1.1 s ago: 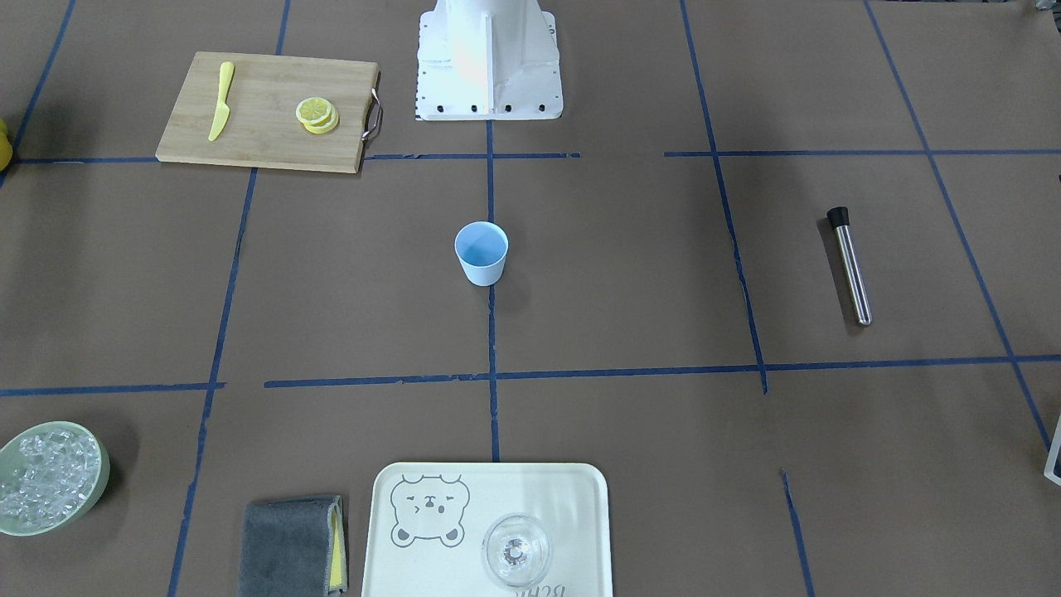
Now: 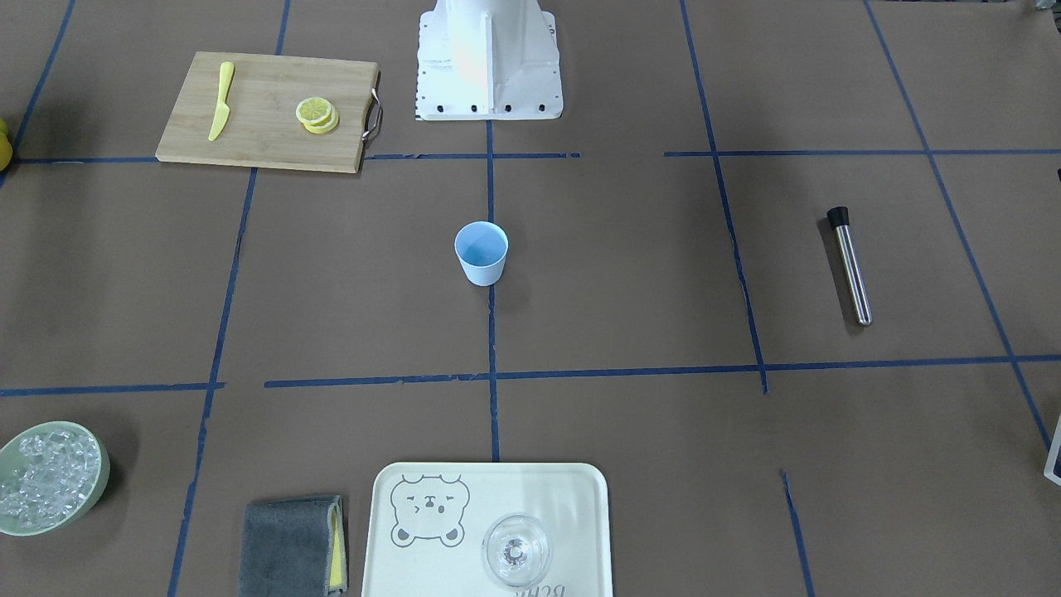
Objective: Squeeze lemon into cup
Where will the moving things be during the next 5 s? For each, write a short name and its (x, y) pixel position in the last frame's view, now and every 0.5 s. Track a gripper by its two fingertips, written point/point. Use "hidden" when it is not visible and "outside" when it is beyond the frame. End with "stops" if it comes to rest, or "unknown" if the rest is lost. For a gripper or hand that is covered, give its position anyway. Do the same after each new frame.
black robot gripper: outside outside (106, 151)/(166, 145) (185, 128)/(244, 126) (264, 104)/(321, 107) (286, 103)/(342, 106) (286, 109)/(341, 114) (287, 112)/(339, 117) (291, 110)/(338, 115) (295, 107)/(337, 114) (298, 103)/(335, 113)

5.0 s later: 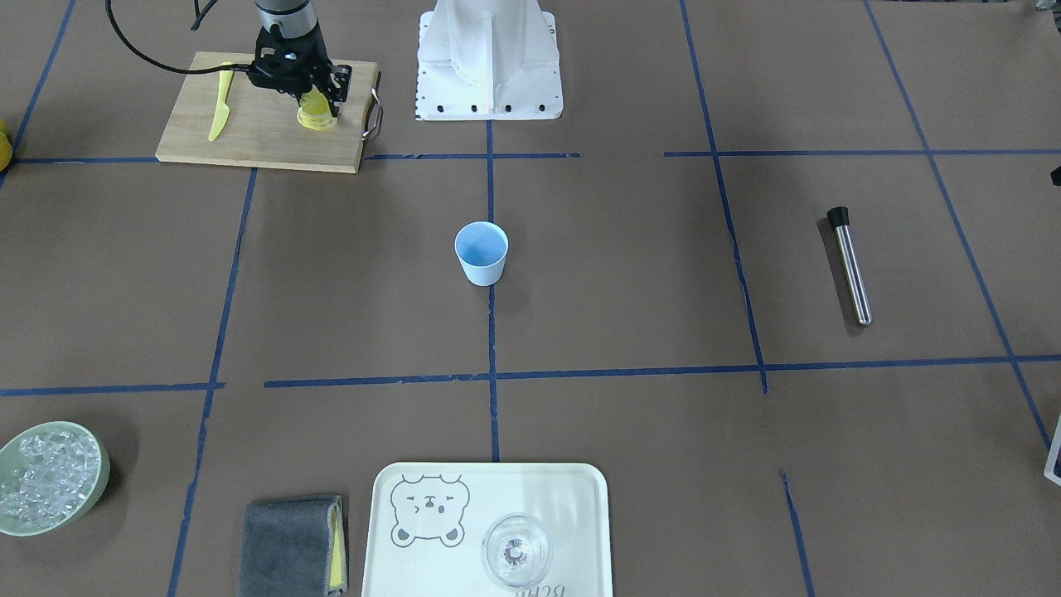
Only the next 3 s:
lemon slice: (313, 104) (312, 102) (318, 111) (329, 126) stops
black robot gripper: (298, 103)/(335, 113) (298, 95)/(331, 108) (301, 94)/(326, 107) (303, 98)/(319, 108) (285, 99)/(316, 110) (268, 100)/(313, 112) (255, 101)/(310, 113)

